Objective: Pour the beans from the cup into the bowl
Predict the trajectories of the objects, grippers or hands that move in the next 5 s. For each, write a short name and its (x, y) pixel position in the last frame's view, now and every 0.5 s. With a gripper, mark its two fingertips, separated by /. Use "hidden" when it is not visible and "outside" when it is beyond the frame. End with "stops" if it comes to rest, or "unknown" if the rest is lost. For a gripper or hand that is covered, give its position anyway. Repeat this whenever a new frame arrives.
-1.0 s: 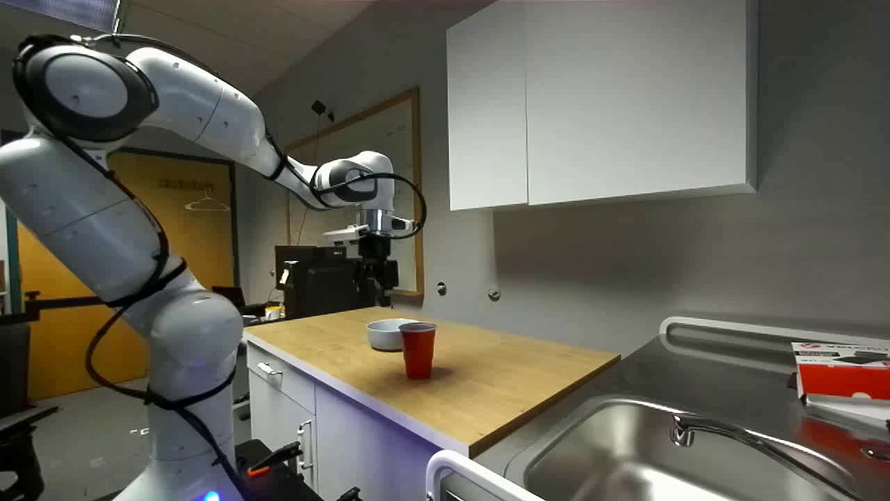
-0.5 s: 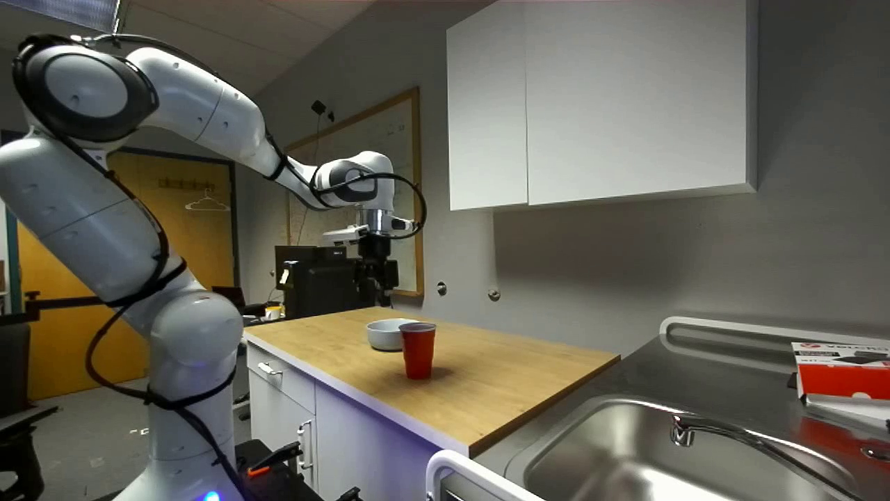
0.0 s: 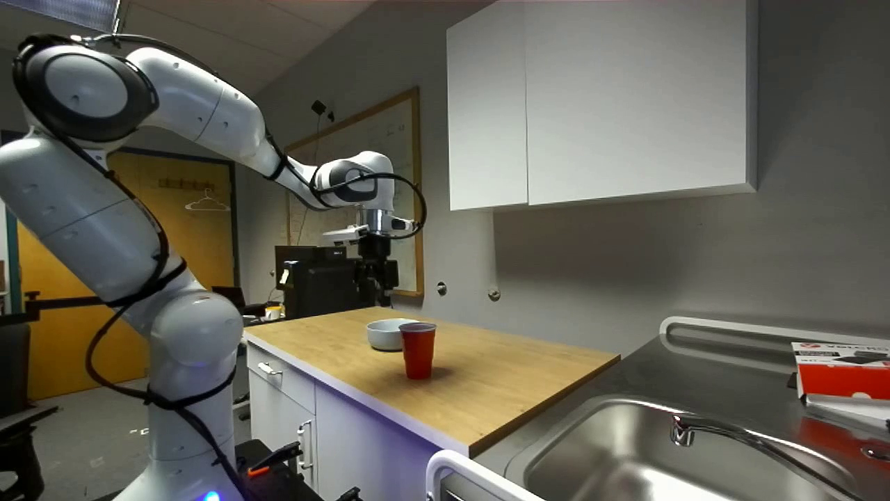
red plastic cup: (419, 349) (419, 349) (419, 349) (419, 349) (418, 350) (413, 344) (408, 335) (403, 326) (398, 310) (400, 309) (390, 318)
gripper: (387, 305)/(365, 303) (394, 308)/(374, 305) (410, 324)/(395, 318) (421, 340)/(410, 332) (427, 352)/(419, 344) (428, 353)/(426, 350) (429, 345)/(429, 345) (411, 320)/(411, 319) (404, 295)/(403, 295) (406, 294)/(406, 295) (393, 304)/(393, 305)

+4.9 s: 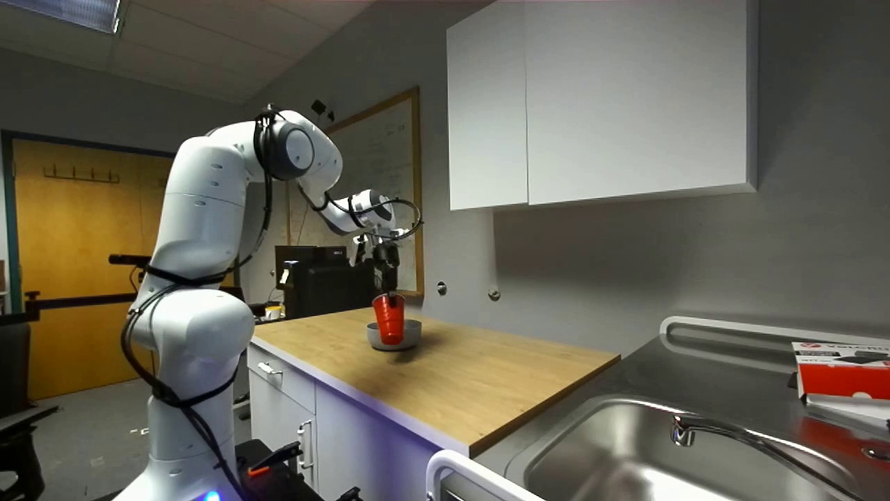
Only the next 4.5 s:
red plastic cup: (389, 319) (391, 315) (392, 311) (394, 307) (398, 299) (400, 290) (401, 281) (402, 275) (402, 271) (399, 264)
gripper: (394, 304)/(394, 305) (384, 295)/(384, 296) (386, 290)/(386, 290) (394, 292)/(394, 293) (396, 285)/(396, 285) (392, 276)/(392, 277) (393, 267)/(393, 268) (392, 264)/(392, 265) (391, 259)/(392, 260) (388, 254)/(389, 255)

